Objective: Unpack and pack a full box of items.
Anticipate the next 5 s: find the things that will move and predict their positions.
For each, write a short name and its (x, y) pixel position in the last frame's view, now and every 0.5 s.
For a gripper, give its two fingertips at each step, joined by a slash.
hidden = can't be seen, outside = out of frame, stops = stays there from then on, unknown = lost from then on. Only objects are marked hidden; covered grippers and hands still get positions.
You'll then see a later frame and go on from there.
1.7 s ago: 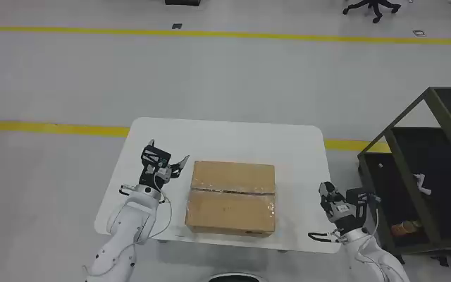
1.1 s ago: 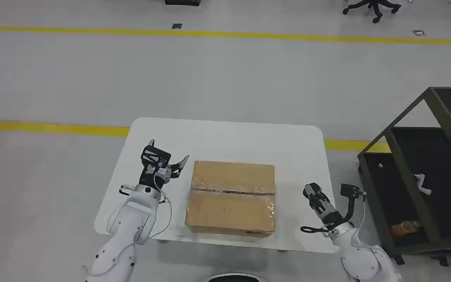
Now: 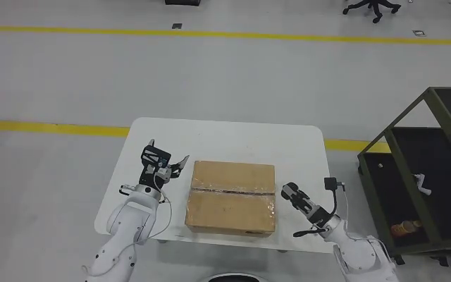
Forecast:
robot's right gripper: (281, 186)/(282, 187) (273, 189)/(283, 193) (273, 190)/(286, 192) (269, 182)/(282, 185) (267, 180)/(275, 185) (265, 183)/(274, 189) (258, 187)/(266, 191) (255, 188)/(262, 190) (257, 185)/(257, 185) (252, 181)/(252, 181) (252, 180)/(252, 180)

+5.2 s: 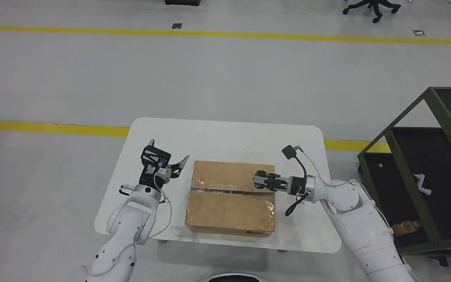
clear packing tape strip: (229, 188) (229, 188) (223, 185) (217, 182) (214, 178) (213, 177) (211, 175) stops
robot's left gripper: (149, 141)/(189, 158) (149, 141)/(189, 158) (149, 141)/(189, 158) (149, 141)/(189, 158) (151, 145)/(191, 164) (170, 167)/(202, 197) (171, 168)/(204, 197) (186, 175)/(216, 205) (195, 176)/(225, 205) (201, 175)/(223, 194) (209, 176)/(218, 183)
robot's right gripper: (252, 180)/(252, 180) (252, 180)/(252, 180) (237, 176)/(238, 176) (229, 164)/(229, 164) (227, 164)/(227, 163) (227, 155)/(227, 155) (225, 155)/(225, 155) (220, 155)/(220, 155) stops

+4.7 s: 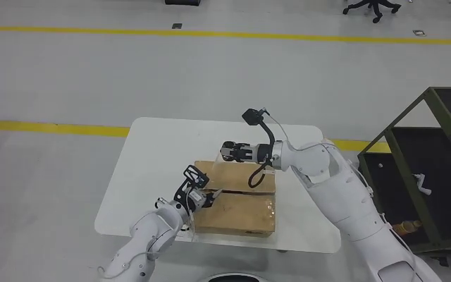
clear packing tape strip: (209, 173) (208, 179) (208, 184) (199, 187) (185, 188) (171, 190) (163, 190) (159, 188) (156, 188) (153, 188) hidden
robot's left gripper: (202, 174)/(223, 192) (211, 177)/(214, 179) (213, 180)/(213, 180) (195, 171)/(195, 171) (165, 163)/(166, 163) (139, 172)/(160, 177) (122, 178)/(159, 187) (124, 168)/(161, 179) (118, 168)/(155, 180) (109, 166)/(147, 180) (169, 160)/(198, 196)
robot's right gripper: (220, 152)/(220, 152) (220, 152)/(220, 152) (216, 145)/(226, 145) (233, 138)/(245, 142) (241, 155)/(245, 158) (236, 166)/(238, 169) (228, 177)/(228, 180) (227, 185)/(227, 185) (228, 187)/(228, 187) (227, 180)/(227, 180) (257, 155)/(258, 155)

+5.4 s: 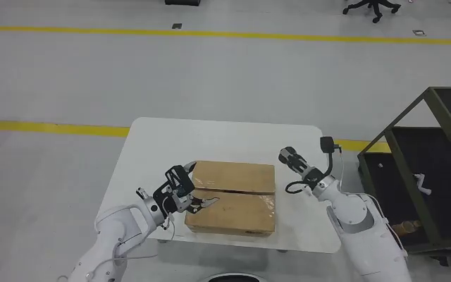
robot's left gripper: (192, 161)/(219, 202) (192, 161)/(219, 202) (218, 165)/(237, 208) (213, 162)/(232, 202) (213, 162)/(232, 202) (214, 161)/(227, 199) (211, 156)/(219, 192) (217, 158)/(221, 195) (215, 158)/(218, 188) (222, 170)/(222, 171) (224, 173)/(224, 174)
robot's right gripper: (280, 150)/(280, 151) (300, 147)/(300, 147) (315, 164)/(315, 164) (294, 187)/(294, 187) (270, 191)/(271, 191) (281, 179)/(281, 179) (282, 177)/(282, 177) (283, 177)/(283, 177) (284, 177)/(284, 177) (285, 176)/(285, 176) (292, 167)/(292, 167)

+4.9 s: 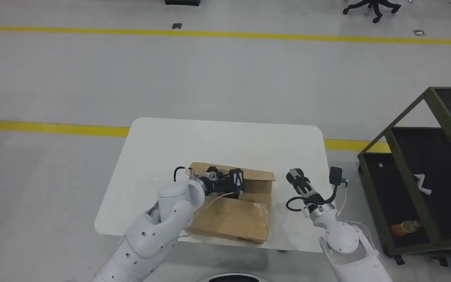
robot's left gripper: (224, 172)/(224, 173) (220, 158)/(223, 175) (212, 124)/(221, 161) (208, 113)/(218, 149) (205, 113)/(215, 149) (207, 121)/(223, 158) (206, 134)/(226, 173) (192, 150)/(215, 189) (188, 158)/(212, 198) stops
robot's right gripper: (290, 170)/(290, 170) (301, 161)/(301, 161) (298, 160)/(298, 160) (282, 162)/(282, 163) (261, 158)/(261, 158) (258, 154)/(258, 154) (256, 159)/(256, 159) (257, 162)/(257, 162) (266, 179)/(272, 186) (269, 183)/(271, 193) (263, 192)/(269, 201)

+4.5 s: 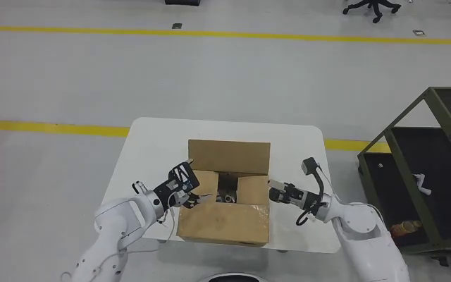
robot's left gripper: (188, 158)/(212, 198) (188, 158)/(212, 198) (188, 158)/(212, 198) (188, 158)/(212, 198) (188, 158)/(212, 198) (190, 157)/(214, 197) (193, 150)/(218, 190) (185, 147)/(212, 186) (183, 148)/(211, 187) (187, 155)/(211, 194) (191, 163)/(210, 204)
robot's right gripper: (269, 183)/(271, 193) (263, 192)/(269, 201) (262, 193)/(268, 203) (256, 205)/(263, 211) (253, 212)/(254, 212) (255, 204)/(255, 204) (254, 206)/(255, 206) (254, 201)/(254, 201) (250, 206)/(251, 206) (248, 210)/(249, 209) (248, 211)/(249, 209)

